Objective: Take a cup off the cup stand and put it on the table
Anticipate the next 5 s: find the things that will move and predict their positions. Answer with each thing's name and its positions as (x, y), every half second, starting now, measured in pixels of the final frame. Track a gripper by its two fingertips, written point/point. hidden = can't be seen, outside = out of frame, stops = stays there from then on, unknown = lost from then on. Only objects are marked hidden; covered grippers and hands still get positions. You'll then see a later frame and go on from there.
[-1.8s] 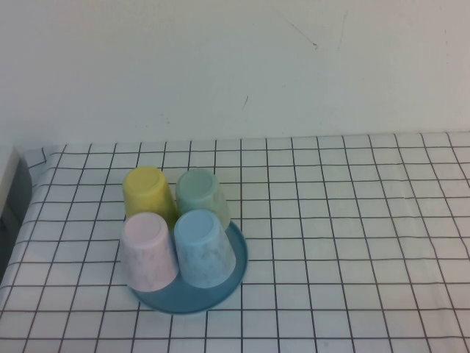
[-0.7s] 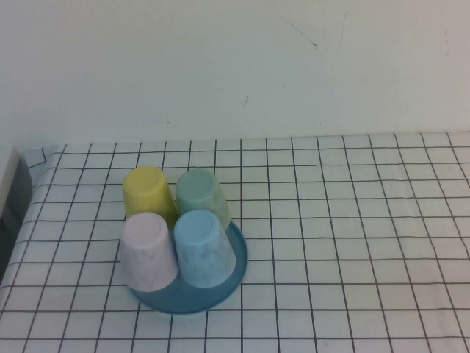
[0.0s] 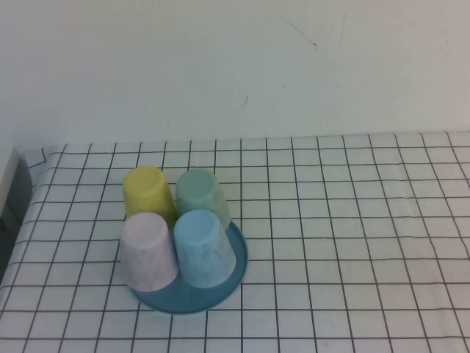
light blue cup: (204, 249) (204, 249) (204, 249) (204, 249) (205, 248) (208, 247) (209, 246) (203, 245) (206, 249) (212, 238) (247, 190)
robot's left gripper: outside (10, 254)/(10, 254) (103, 210)/(103, 210) (193, 204)/(217, 222) (195, 205)/(234, 224) (186, 217)/(226, 234) (186, 199)/(227, 214) (165, 211)/(208, 224) (188, 224)/(229, 237) (191, 226)/(226, 239) (202, 154)/(240, 166)

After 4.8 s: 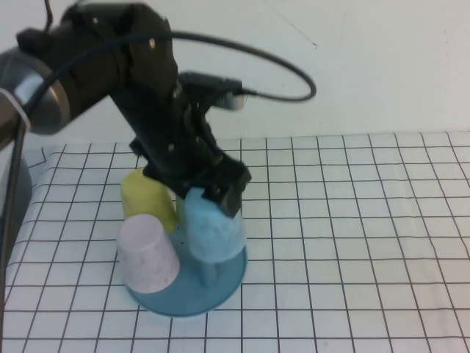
light blue cup: (214, 224) (298, 138) (446, 57) hidden hidden hidden (455, 171) (420, 211) (407, 220) (402, 218) (397, 216)
robot's left gripper: (193, 198)/(229, 211) (259, 107)/(301, 113) (424, 30)/outside outside outside (347, 112)/(352, 115) (238, 204)/(238, 204) (219, 298)/(220, 298) (223, 304)/(223, 305) (185, 225)/(186, 225) (61, 169)/(61, 169)
robot's right gripper: outside outside outside outside outside outside outside (407, 226)/(407, 225) (389, 211)/(398, 200) (419, 128)/(423, 125) outside

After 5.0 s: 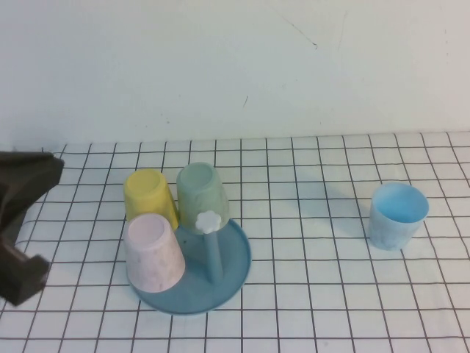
robot's left gripper: (61, 169)/(61, 169) (96, 287)/(96, 287) (108, 284)/(108, 284) (102, 292)/(102, 292) outside outside stops

